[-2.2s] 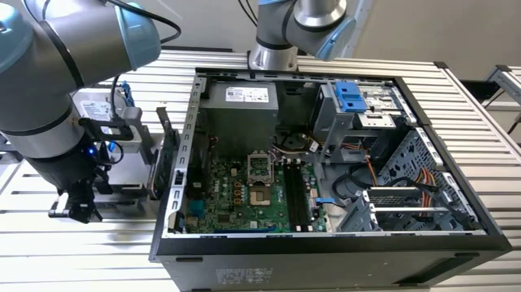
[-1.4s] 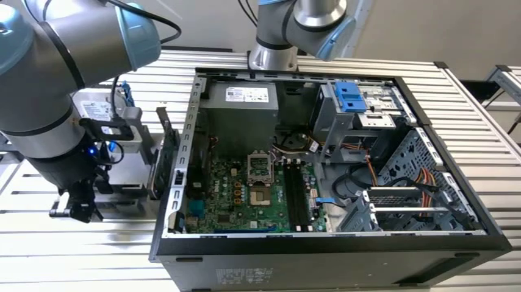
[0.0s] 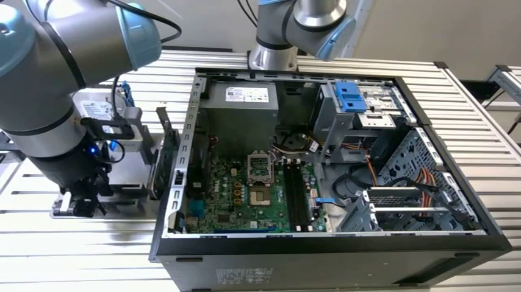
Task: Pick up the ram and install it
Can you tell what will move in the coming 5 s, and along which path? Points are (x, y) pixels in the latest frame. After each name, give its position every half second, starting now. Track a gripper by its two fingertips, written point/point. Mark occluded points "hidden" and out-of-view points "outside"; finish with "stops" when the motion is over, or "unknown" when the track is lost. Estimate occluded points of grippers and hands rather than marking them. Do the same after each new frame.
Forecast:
gripper: (108, 181)/(92, 225) (108, 181)/(92, 224) (109, 180)/(93, 224) (109, 180)/(93, 224) (109, 180)/(93, 224) (109, 180)/(93, 224) (104, 204)/(104, 204) stops

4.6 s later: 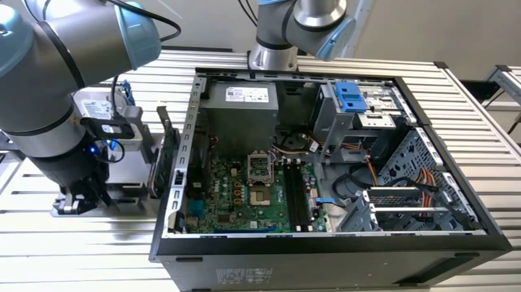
RAM stick: (99, 201) (97, 200) (96, 198) (95, 197) (94, 195) (93, 194) (92, 192) (91, 191) (90, 189) (88, 188) (86, 186)
gripper: (103, 204)/(103, 204) (102, 202)/(102, 202) (100, 199)/(100, 199) (99, 198)/(99, 198) (98, 196)/(98, 196) (96, 194)/(96, 194) (95, 193)/(95, 193) (94, 192)/(94, 192) (93, 190)/(93, 190) stops

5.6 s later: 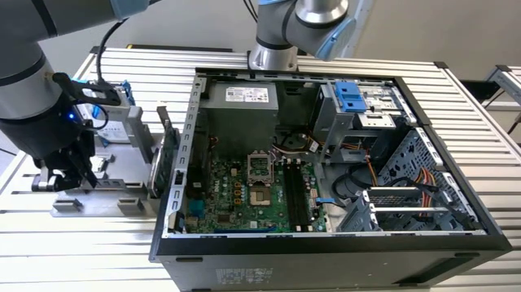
RAM stick: (85, 184) (83, 182) (82, 180) (80, 178) (77, 176) (76, 174) (74, 172) (72, 170) (70, 168) (69, 166) (68, 165)
gripper: (89, 185)/(89, 185) (88, 183)/(88, 183) (86, 181)/(86, 181) (85, 179)/(85, 179) (83, 177)/(83, 177) (81, 175)/(81, 175) (80, 173)/(80, 173) (78, 171)/(78, 171) (77, 169)/(77, 169) stops

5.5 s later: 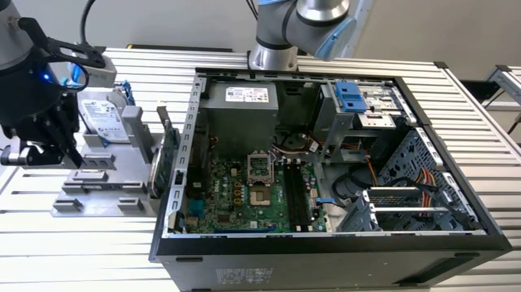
RAM stick: (66, 163) (65, 161) (64, 159) (61, 157) (60, 154) (58, 151) (56, 148) (54, 145) (52, 142) (50, 139) (48, 136)
gripper: (73, 164)/(73, 164) (72, 162)/(72, 162) (70, 160)/(70, 160) (68, 157)/(68, 157) (66, 155)/(66, 155) (64, 152)/(64, 152) (62, 149)/(62, 149) (60, 146)/(60, 146) (58, 143)/(58, 143) (55, 140)/(55, 140) (52, 136)/(52, 136)

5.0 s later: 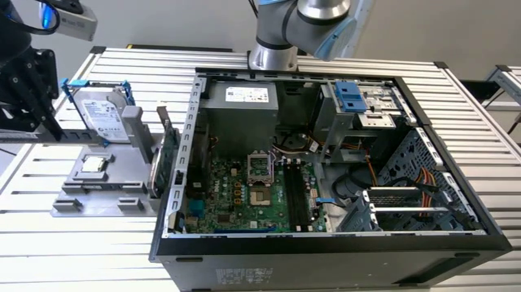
RAM stick: (48, 136) (45, 132) (44, 130) (43, 130) (43, 130) (46, 130) (48, 130) (50, 130) (53, 130) (58, 130) (60, 130)
gripper: (52, 136)/(52, 136) (50, 133)/(50, 133) (48, 130)/(48, 130) (48, 130)/(48, 130) (49, 130)/(49, 130) (52, 130)/(52, 130) (54, 130)/(54, 130) (55, 130)/(55, 130) (59, 130)/(59, 130) (65, 130)/(65, 130) (67, 130)/(67, 130)

